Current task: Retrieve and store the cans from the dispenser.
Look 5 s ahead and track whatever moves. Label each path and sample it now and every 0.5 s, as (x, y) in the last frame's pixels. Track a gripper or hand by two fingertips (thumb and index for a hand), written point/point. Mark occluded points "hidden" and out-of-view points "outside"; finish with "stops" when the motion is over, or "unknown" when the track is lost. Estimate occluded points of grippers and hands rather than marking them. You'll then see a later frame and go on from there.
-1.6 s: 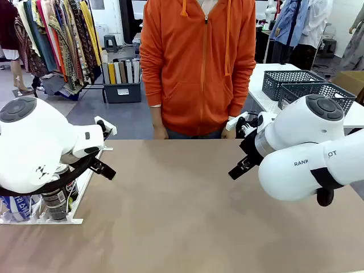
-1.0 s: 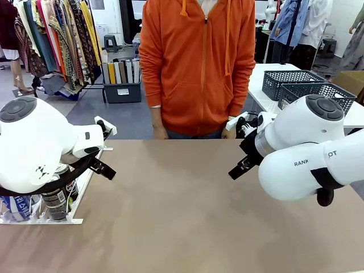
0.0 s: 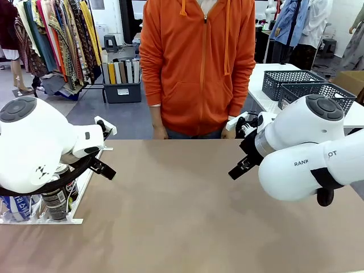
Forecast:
dark gray perforated basket: (317, 102) (317, 102) (317, 102) (317, 102) (316, 109) (313, 128) (309, 147) (288, 165) stops
hand on the left: (167, 138)/(163, 144) (168, 138)/(164, 144) (182, 138)/(178, 145) (235, 126)/(232, 133) (279, 110)/(281, 116) (270, 112)/(273, 121) (262, 114)/(264, 125) (245, 123)/(241, 138) (234, 126)/(231, 140) (206, 130)/(205, 137) (187, 136)/(184, 143)
hand on the right: (222, 137)/(226, 143) (223, 137)/(227, 143) (231, 135)/(234, 140) (254, 115)/(255, 121) (277, 91)/(276, 98) (286, 100)/(287, 104) (295, 109)/(298, 109) (287, 124)/(295, 125) (279, 121)/(285, 123) (258, 129)/(262, 136) (253, 133)/(257, 138)
robot's left gripper: (112, 178)/(93, 166) (122, 193)/(106, 182) (79, 152)/(75, 161) outside outside outside outside (21, 175)/outside (15, 179)/outside (12, 181)/outside (14, 196)/outside
robot's right gripper: (251, 162)/(232, 176) (249, 184)/(229, 193) (282, 168)/(266, 157) outside outside outside stops

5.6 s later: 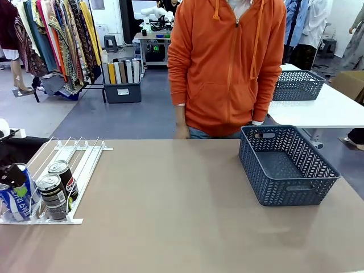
blue Pocari Sweat can: (14, 198) (14, 198) (14, 198) (13, 197) hidden hidden hidden (116, 143) (202, 176) (195, 183) (191, 186)
blue Pocari Sweat can: (23, 184) (24, 184) (24, 184) (23, 186) (18, 192) (14, 198) stops
hand on the left: (189, 137)/(185, 143) (176, 136)/(172, 142) (168, 139)/(164, 145) (155, 139)/(152, 146) (160, 139)/(156, 146) (164, 139)/(161, 146) (168, 140)/(164, 147) stops
hand on the right: (252, 134)/(257, 138) (240, 135)/(244, 141) (229, 138)/(232, 144) (219, 139)/(222, 145) (222, 138)/(226, 145) (225, 138)/(229, 144) (229, 138)/(233, 144) (232, 138)/(236, 144) stops
robot's left gripper: (22, 195)/outside (24, 196)/outside (18, 198)/(1, 197) (15, 195)/outside outside outside outside (129, 145)/(115, 139) (212, 177)/(199, 167) (198, 189)/(186, 179) (197, 190)/(185, 180)

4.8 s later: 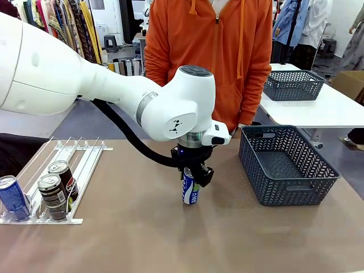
blue Pocari Sweat can: (191, 185) (191, 187) (191, 187) (191, 187) (191, 187) (203, 181) (234, 166) (265, 150) (271, 147) stops
hand on the left: (168, 140)/(165, 147) (167, 140)/(164, 147) (172, 136)/(171, 143) (184, 138)/(184, 146) (193, 156)/(193, 167) (209, 161)/(212, 172) (238, 147)/(245, 154) (267, 133)/(278, 136) (227, 117)/(230, 123) (187, 130)/(185, 136) (184, 137)/(180, 143)
hand on the right: (233, 138)/(236, 144) (232, 138)/(235, 144) (231, 138)/(234, 144) (230, 138)/(233, 144) (230, 137)/(233, 143) (231, 137)/(234, 142) (235, 136)/(238, 142) (238, 135)/(241, 141) (246, 135)/(250, 140) (253, 134)/(257, 138) (255, 134)/(258, 138)
robot's left gripper: (197, 189)/(185, 179) (199, 190)/(184, 177) (203, 166)/(182, 151) (106, 114)/(94, 116) outside/(0, 142) (7, 123)/(8, 141) (4, 123)/(6, 141) (4, 123)/(6, 141) outside outside (4, 175)/outside

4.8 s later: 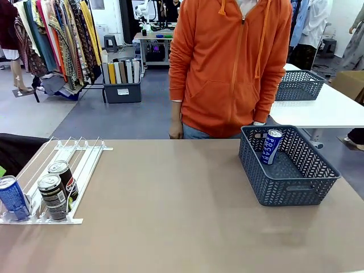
blue Pocari Sweat can: (14, 198) (14, 198) (14, 198) (14, 198) (14, 198) (14, 197) (11, 193) (0, 179) (0, 174) (0, 169) (86, 173)
hand on the left: (182, 135)/(179, 140) (186, 139)/(183, 146) (181, 136)/(177, 142) (172, 138)/(168, 144) (161, 139)/(157, 145) (162, 139)/(158, 146) (165, 139)/(162, 146) stops
hand on the right: (254, 134)/(258, 138) (256, 134)/(259, 139) (251, 134)/(254, 139) (237, 137)/(240, 143) (225, 138)/(228, 144) (224, 138)/(228, 144) (226, 138)/(230, 144) stops
robot's left gripper: outside (13, 178)/outside (29, 194)/(1, 193) (29, 198)/outside (26, 199)/outside (20, 200)/(2, 199) (18, 197)/outside outside outside outside (87, 147)/(72, 146)

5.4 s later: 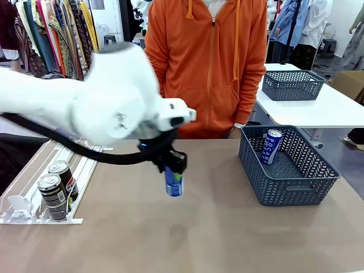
blue Pocari Sweat can: (173, 178) (176, 184) (179, 189) (177, 193) (176, 193) (176, 193) (176, 193) (189, 179) (242, 128) (254, 144) (254, 144)
hand on the left: (166, 139)/(163, 146) (166, 139)/(163, 146) (166, 139)/(163, 146) (166, 139)/(162, 146) (165, 138)/(162, 145) (170, 127)/(169, 137) (178, 147)/(179, 162) (196, 158)/(196, 174) (243, 108)/(241, 117) (251, 124)/(259, 125) (219, 118)/(219, 122)
hand on the right: (229, 138)/(232, 144) (228, 138)/(232, 144) (228, 138)/(231, 144) (227, 138)/(231, 144) (227, 138)/(230, 144) (226, 138)/(229, 144) (226, 137)/(229, 143) (226, 137)/(229, 143) (228, 136)/(231, 142) (234, 136)/(237, 141) (244, 134)/(247, 140)
robot's left gripper: (176, 176)/(162, 170) (189, 187)/(176, 179) (187, 189)/(174, 182) (190, 188)/(169, 177) (190, 181)/(166, 171) (183, 158)/(159, 150) (59, 110)/(50, 122) outside outside outside (22, 136)/(6, 149)

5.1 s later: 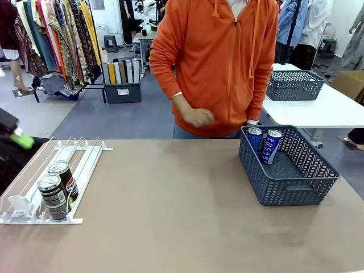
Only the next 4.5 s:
dark gray perforated basket: (288, 165) (288, 165) (288, 165) (288, 165) (289, 163) (304, 145) (319, 113) (318, 104) stops
blue Pocari Sweat can: (271, 147) (271, 147) (271, 147) (271, 147) (272, 145) (281, 133) (297, 113) (303, 106) (306, 104) (306, 104)
blue Pocari Sweat can: (254, 144) (254, 144) (254, 144) (254, 144) (254, 143) (274, 130) (299, 108) (299, 101) (303, 100) (303, 100)
black Pepsi can: (54, 197) (54, 197) (54, 197) (54, 197) (54, 197) (54, 197) (53, 197) (37, 173) (15, 130) (11, 113)
black Pepsi can: (64, 181) (64, 181) (64, 181) (64, 181) (64, 181) (64, 181) (64, 181) (59, 190) (54, 199) (54, 198)
hand on the left: (213, 117)/(210, 121) (195, 128)/(192, 134) (196, 134)/(192, 140) (227, 130)/(222, 139) (248, 124)/(244, 142) (265, 117)/(268, 134) (295, 104)/(301, 114) (293, 104)/(296, 111) (247, 122)/(245, 129) (185, 137)/(181, 144)
hand on the right: (246, 134)/(249, 140) (251, 134)/(254, 139) (259, 130)/(262, 135) (277, 125)/(284, 133) (291, 125)/(303, 131) (289, 114)/(299, 113) (286, 93)/(292, 91) (280, 87)/(280, 91) (262, 111)/(261, 118) (245, 137)/(249, 142)
robot's left gripper: (30, 147)/(10, 156) (54, 174)/(26, 175) (59, 179)/(30, 176) (64, 185)/(35, 182) (70, 194)/(42, 190) (68, 194)/(40, 189) (64, 193)/(45, 190) (57, 184)/(38, 181) (10, 113)/outside (3, 96)/outside

